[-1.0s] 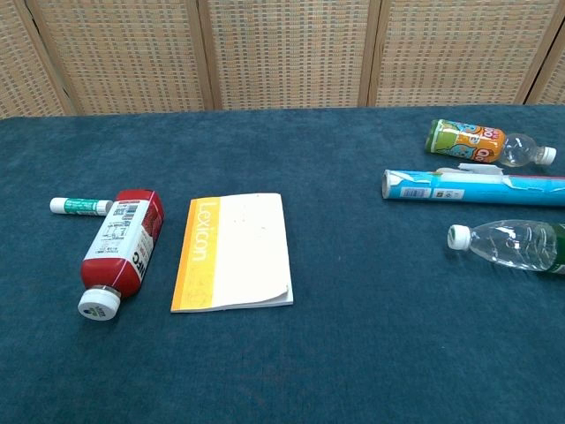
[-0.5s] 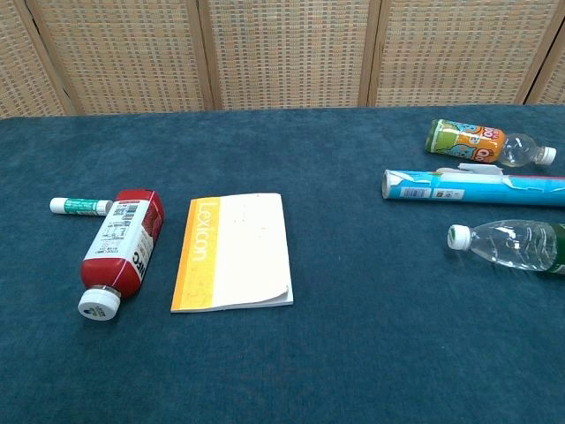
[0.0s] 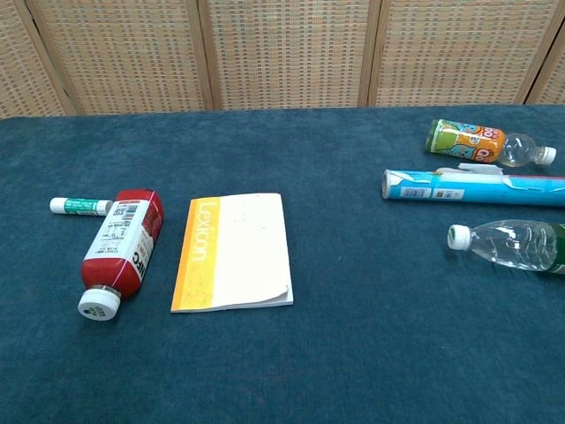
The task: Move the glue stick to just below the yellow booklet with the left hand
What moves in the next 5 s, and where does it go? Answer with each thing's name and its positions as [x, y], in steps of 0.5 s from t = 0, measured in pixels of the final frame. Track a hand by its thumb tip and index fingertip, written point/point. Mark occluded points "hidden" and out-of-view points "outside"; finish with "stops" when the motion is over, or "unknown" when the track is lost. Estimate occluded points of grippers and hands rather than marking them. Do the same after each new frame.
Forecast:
green and white glue stick: [81, 207] [81, 207] [81, 207] [81, 207] [81, 207] [81, 207] [83, 208] [83, 209] [80, 214] [55, 188] [35, 175]
left robot hand: outside outside outside [0, 185]/[16, 162] [25, 205]/[41, 184] [48, 208]/[64, 187] [58, 216]/[72, 198] [66, 218]/[77, 201] [65, 224]/[74, 208] [39, 200]/[47, 181] [16, 190]/[25, 167]

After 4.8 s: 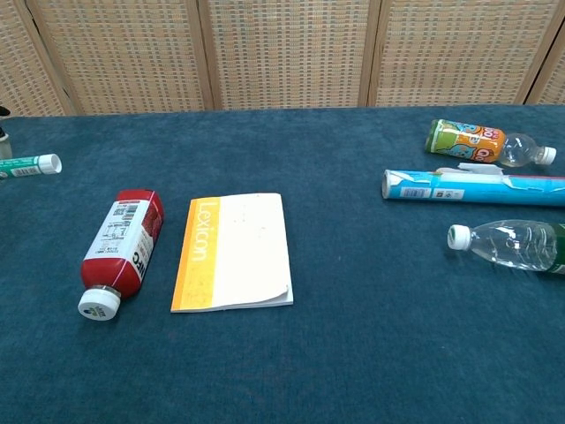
green and white glue stick: [17, 168] [62, 185] [116, 234] [154, 276] [185, 303] [203, 307] [207, 313] [208, 331] [209, 345] [207, 351] [207, 351]
left robot hand: [0, 183]/[6, 161] [40, 201]/[54, 177] [91, 250]/[106, 223] [130, 288]/[144, 263] [162, 314]/[173, 289] [179, 316]/[191, 292] [184, 322]/[194, 298] [192, 320]/[211, 277] [197, 312]/[221, 255] [173, 267]/[200, 196] [138, 216]/[166, 128]

